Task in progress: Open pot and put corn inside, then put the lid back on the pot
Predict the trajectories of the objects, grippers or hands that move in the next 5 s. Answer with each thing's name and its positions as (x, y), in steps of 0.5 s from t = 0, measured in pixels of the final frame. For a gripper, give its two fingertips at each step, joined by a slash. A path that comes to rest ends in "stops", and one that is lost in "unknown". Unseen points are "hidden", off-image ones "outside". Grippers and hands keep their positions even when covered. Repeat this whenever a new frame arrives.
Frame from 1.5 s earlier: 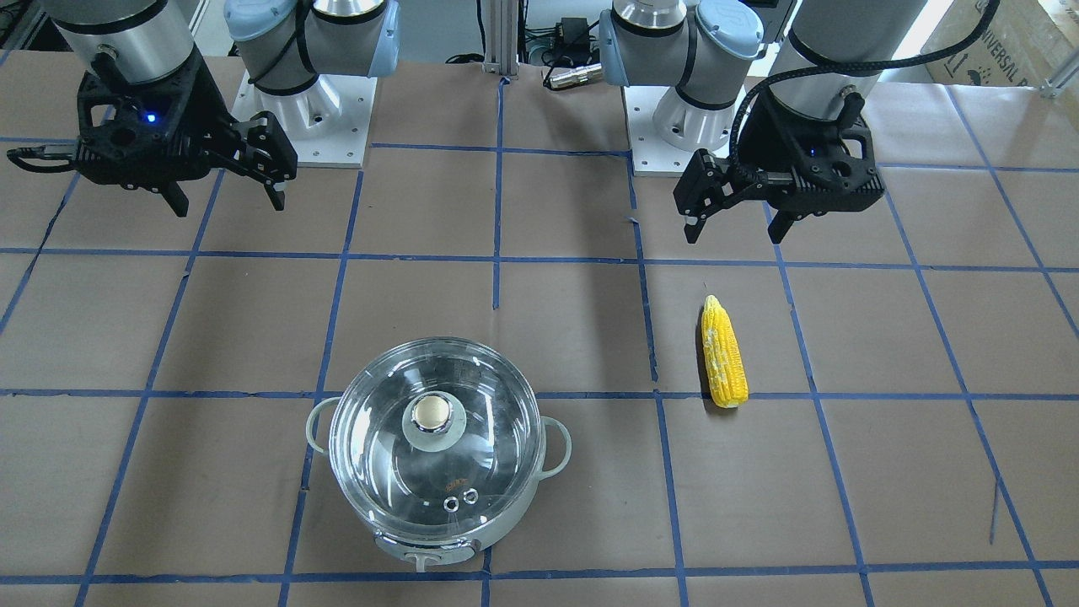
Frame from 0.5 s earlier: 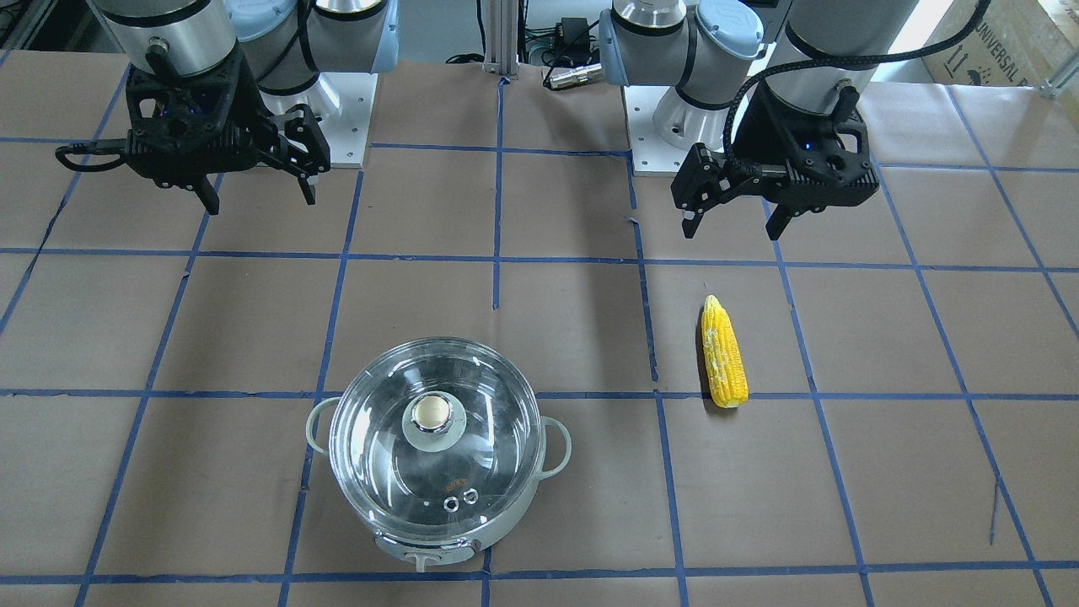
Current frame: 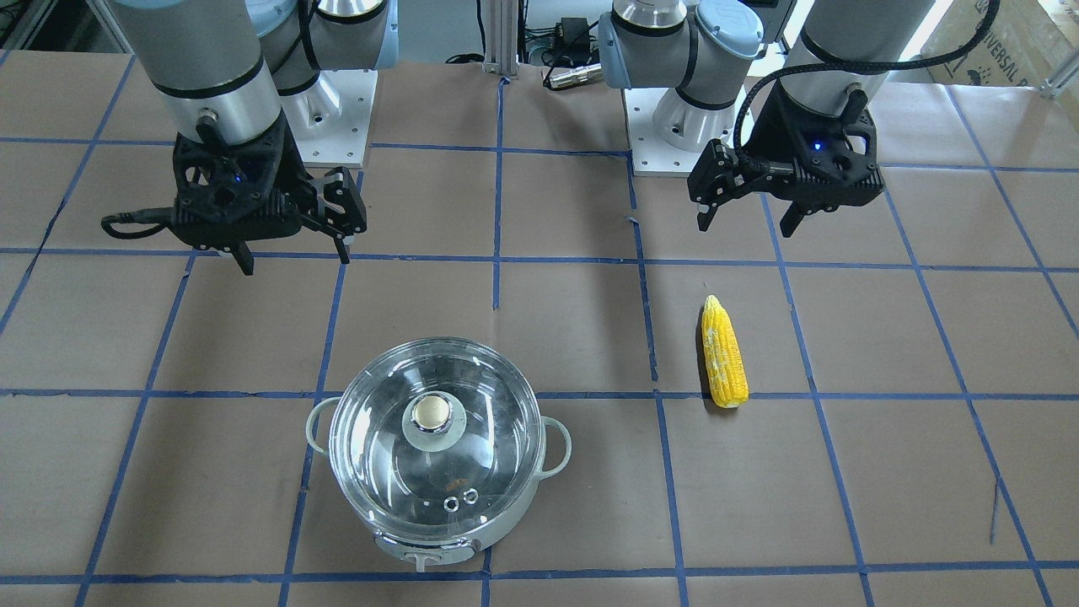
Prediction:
yellow corn cob: (723, 352) (723, 352) (723, 352) (723, 352) (723, 352) (723, 352) (723, 352) (723, 352) (723, 352) (727, 342) (733, 323)
robot's left gripper: (778, 234)/(703, 228) (778, 263)/(711, 258) (772, 310)/(709, 305) (766, 345)/(706, 340) (764, 357)/(704, 352) (764, 361)/(705, 355) (758, 361)/(700, 356) (750, 361)/(694, 355) (748, 364)/(693, 358) (733, 363)/(698, 360) (733, 350)/(719, 349)
robot's right gripper: (342, 260)/(254, 269) (422, 343)/(336, 353) (456, 397)/(378, 409) (456, 409)/(388, 420) (459, 423)/(394, 434) (450, 428)/(396, 437) (453, 423)/(397, 433) (459, 416)/(393, 427) stops

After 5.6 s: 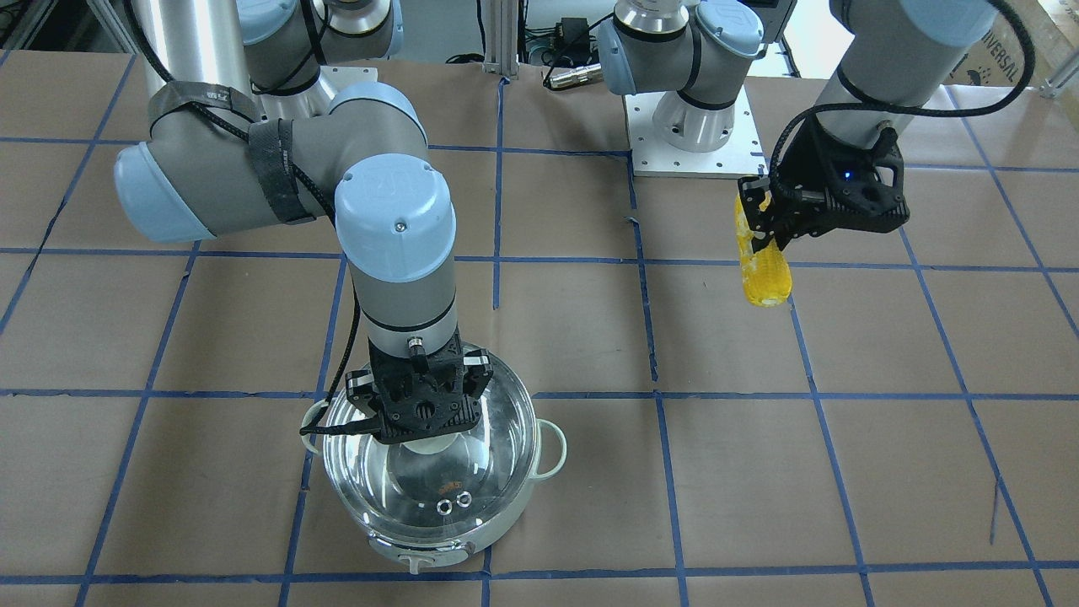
glass pot lid: (430, 437) (414, 429) (353, 396) (295, 354) (237, 311) (223, 272) (219, 260) (203, 271) (190, 282) (199, 282) (245, 303)
yellow corn cob: (760, 248) (766, 217) (738, 218) (694, 230) (650, 242) (574, 302) (516, 362) (490, 396) (465, 429) (459, 445) (459, 449)
robot's left gripper: (769, 252)/(756, 250) (776, 219)/(762, 218) (768, 210)/(755, 208) (733, 210)/(720, 208) (671, 222)/(657, 221) (578, 302)/(563, 302) (507, 373)/(492, 374) (476, 402)/(462, 403) (488, 413)/(441, 419) (520, 410)/(438, 418) (601, 411)/(514, 402)
robot's right gripper: (445, 414)/(403, 421) (431, 401)/(386, 408) (319, 387)/(264, 391) (192, 331)/(133, 331) (207, 276)/(152, 278) (228, 248)/(177, 250) (236, 216)/(187, 218) (229, 225)/(178, 226) (203, 249)/(149, 247) (213, 250)/(162, 248) (245, 263)/(195, 260)

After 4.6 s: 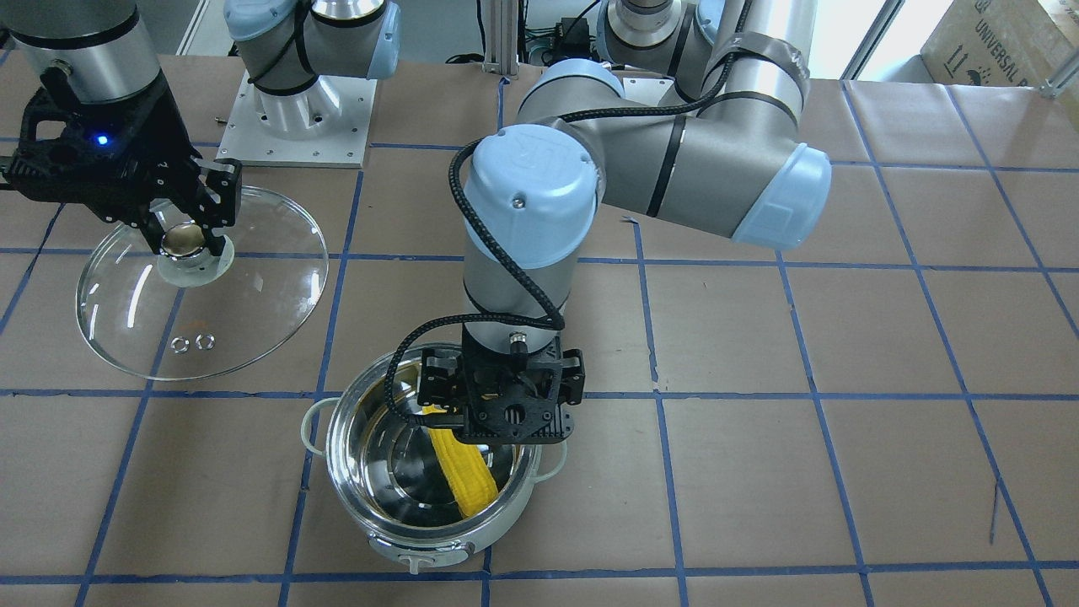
glass pot lid: (202, 282) (262, 312) (344, 363) (392, 399) (410, 419) (421, 429) (428, 432) stops
robot's left gripper: (538, 415)/(454, 417) (638, 387)/(549, 375) (752, 270)/(660, 252) (764, 223)/(679, 208) (775, 226)/(691, 213) stops
robot's right gripper: (216, 251)/(165, 248) (275, 279)/(225, 277) (374, 336)/(329, 337) (414, 375)/(371, 376) (422, 391)/(379, 392) (450, 404)/(407, 405) (450, 406)/(407, 407) (451, 410)/(408, 411) (450, 412)/(407, 413) (450, 416)/(406, 418) (467, 414)/(385, 416)

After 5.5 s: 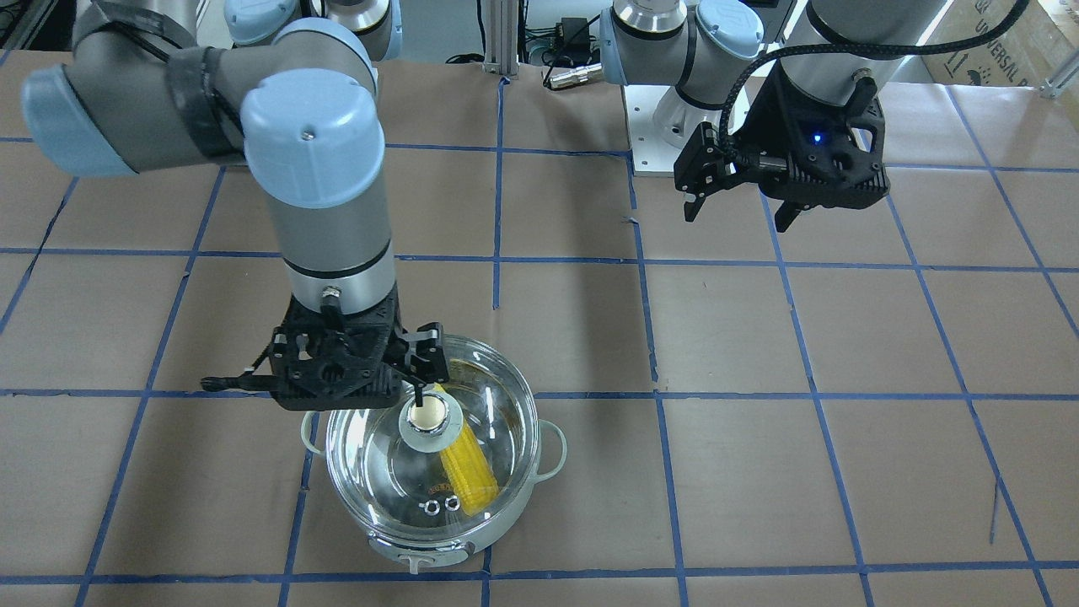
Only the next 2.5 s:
robot's right gripper: (415, 402)/(326, 404) (320, 340)/(227, 340) (283, 253)/(191, 251) (272, 199)/(183, 196) (273, 192)/(186, 188) (266, 194)/(178, 189)

